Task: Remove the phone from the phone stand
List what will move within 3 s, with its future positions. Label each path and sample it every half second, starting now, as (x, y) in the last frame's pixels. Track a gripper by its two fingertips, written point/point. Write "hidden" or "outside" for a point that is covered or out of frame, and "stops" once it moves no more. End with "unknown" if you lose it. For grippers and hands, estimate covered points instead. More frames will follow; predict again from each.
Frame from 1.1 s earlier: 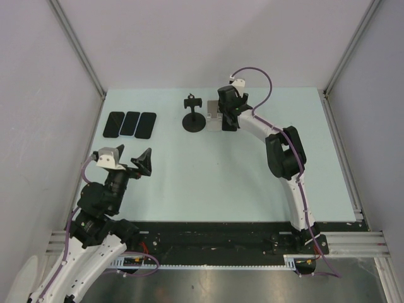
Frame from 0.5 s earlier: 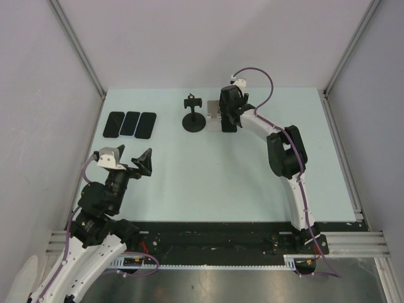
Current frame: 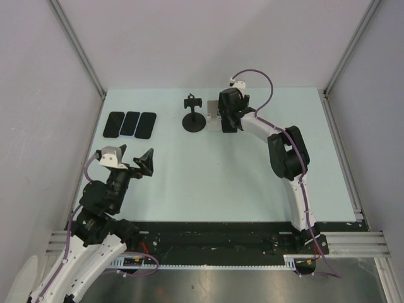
robot's left gripper: (127, 145)/(152, 148) (129, 144)/(154, 148) (125, 145)/(150, 147) (105, 149)/(131, 146) (97, 152)/(122, 146) (97, 150)/(122, 144) (102, 148)/(127, 143)
robot's right gripper: (224, 108)/(240, 110) (225, 108)/(245, 109) (249, 104)/(272, 107) (299, 127)/(325, 135) (315, 146)/(342, 156) (313, 145)/(340, 153) (311, 145)/(338, 152)

